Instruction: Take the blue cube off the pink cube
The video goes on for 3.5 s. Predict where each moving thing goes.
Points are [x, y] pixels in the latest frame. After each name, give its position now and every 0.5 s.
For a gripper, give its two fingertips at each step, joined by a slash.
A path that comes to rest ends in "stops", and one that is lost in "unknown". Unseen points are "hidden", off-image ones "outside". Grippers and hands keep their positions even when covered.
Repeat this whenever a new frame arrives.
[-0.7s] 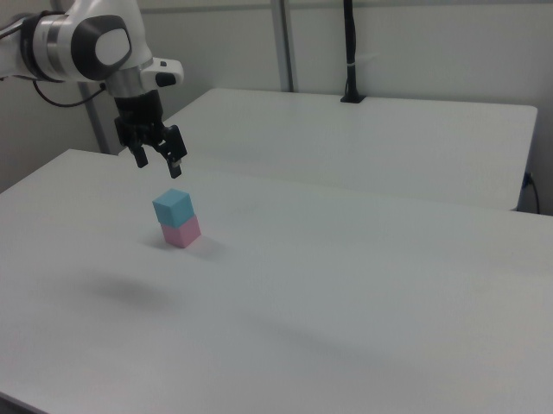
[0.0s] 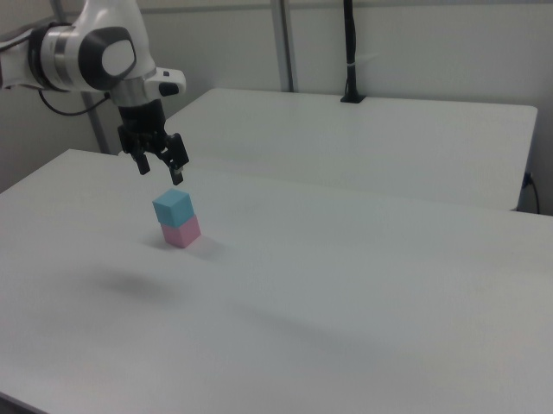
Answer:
blue cube: [174, 208] [175, 208] [177, 209] [179, 207] [206, 205] [237, 214] [250, 232] [264, 250]
black robot gripper: [144, 173]/[178, 183] [151, 188]/[179, 199] [157, 203]/[180, 216] [160, 202]/[182, 216] [186, 200]/[210, 214] [204, 197]/[230, 209] [193, 188]/[221, 198] [181, 180]/[212, 187]

